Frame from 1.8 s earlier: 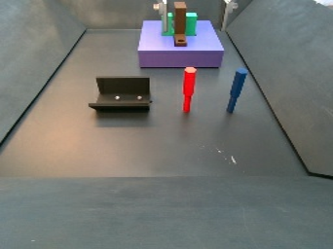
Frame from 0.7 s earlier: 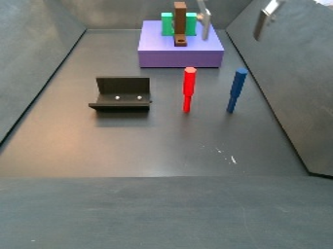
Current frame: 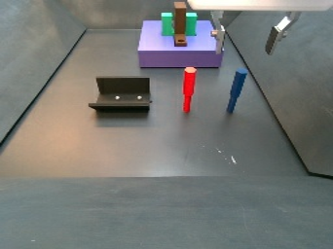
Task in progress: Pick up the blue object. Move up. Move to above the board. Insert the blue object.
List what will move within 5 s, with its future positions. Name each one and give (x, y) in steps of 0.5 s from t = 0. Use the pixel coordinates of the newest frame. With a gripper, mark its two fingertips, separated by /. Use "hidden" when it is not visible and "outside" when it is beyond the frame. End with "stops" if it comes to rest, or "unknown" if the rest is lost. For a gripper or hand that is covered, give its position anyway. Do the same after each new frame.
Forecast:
blue peg: (237, 89) (237, 89) (237, 89) (237, 89) (237, 89) (237, 89) (238, 89) (241, 87) (245, 78) (250, 64) (271, 16)
gripper: (218, 50)/(265, 52) (219, 54)/(266, 55) (218, 58)/(263, 59) (216, 72)/(259, 73) (215, 77)/(257, 77) (223, 83)/(249, 82) (227, 82)/(245, 82) (232, 82)/(250, 82) (233, 79)/(251, 79) (240, 56)/(261, 56) outside

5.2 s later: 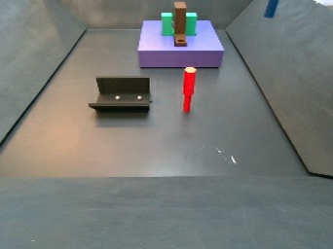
blue peg: (279, 0) hidden hidden hidden hidden hidden hidden (180, 3) (180, 5) (179, 7) (179, 9)

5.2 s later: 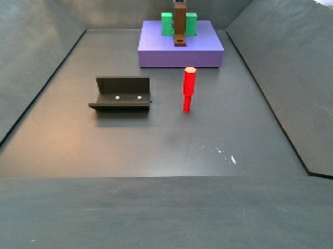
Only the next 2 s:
gripper: outside/(184, 0) (172, 7)/(184, 7) (172, 8)/(183, 8) (172, 7)/(183, 7) (171, 13)/(183, 12)

